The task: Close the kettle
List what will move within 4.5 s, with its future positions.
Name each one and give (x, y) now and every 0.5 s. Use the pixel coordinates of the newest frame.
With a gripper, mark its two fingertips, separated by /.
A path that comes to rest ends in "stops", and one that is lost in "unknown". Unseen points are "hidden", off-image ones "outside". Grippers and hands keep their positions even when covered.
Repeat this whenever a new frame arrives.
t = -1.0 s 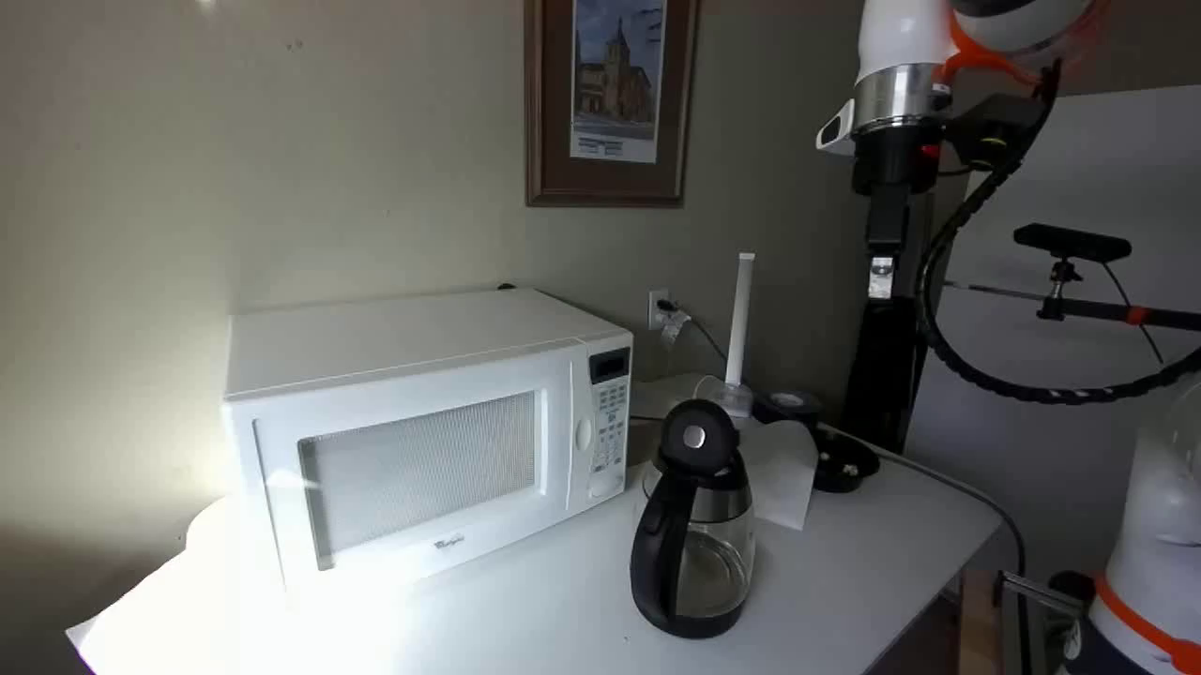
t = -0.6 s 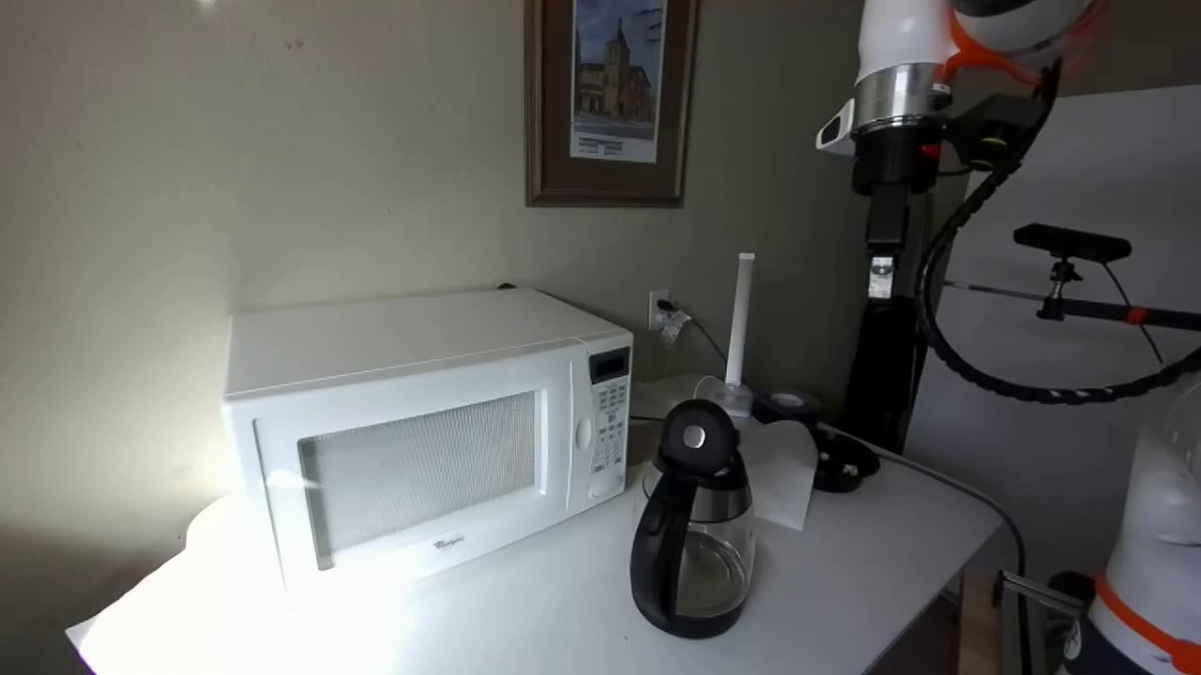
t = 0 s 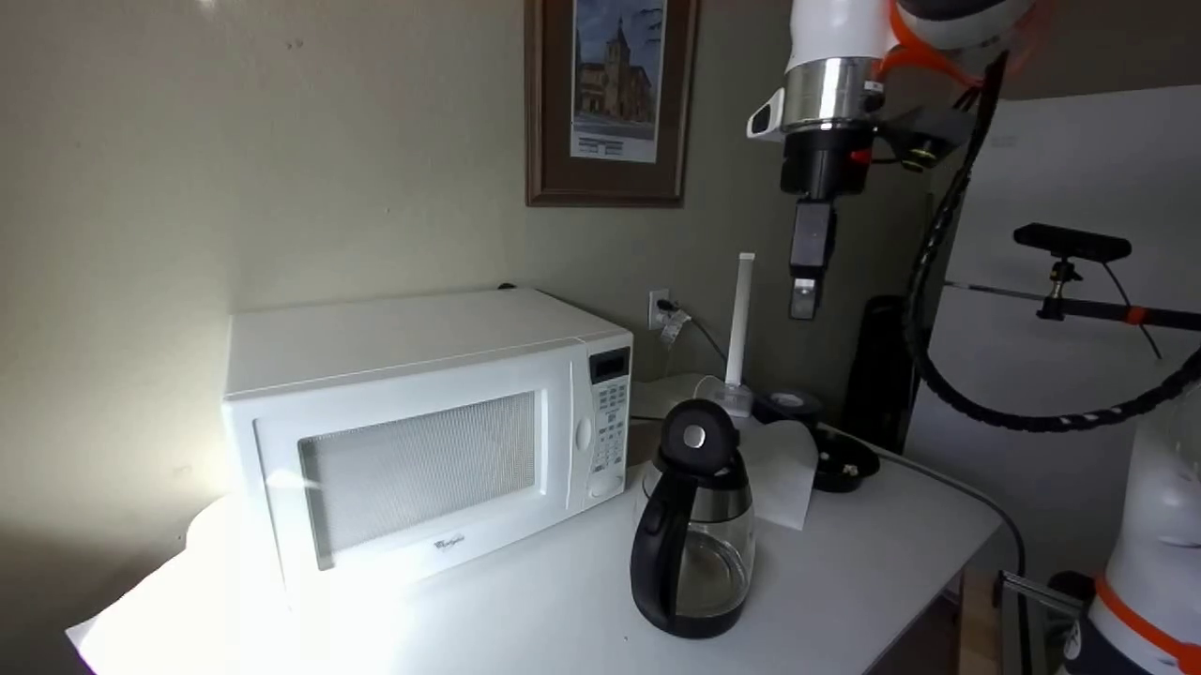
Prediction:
gripper: (808, 307)/(802, 320) (749, 339)/(735, 363) (729, 376)/(727, 379) (709, 394)/(709, 394) (702, 410)/(702, 411) (702, 430)/(702, 430) (695, 434)/(695, 434) (689, 421)/(689, 422) (684, 390)/(678, 394) (710, 360)/(682, 377)

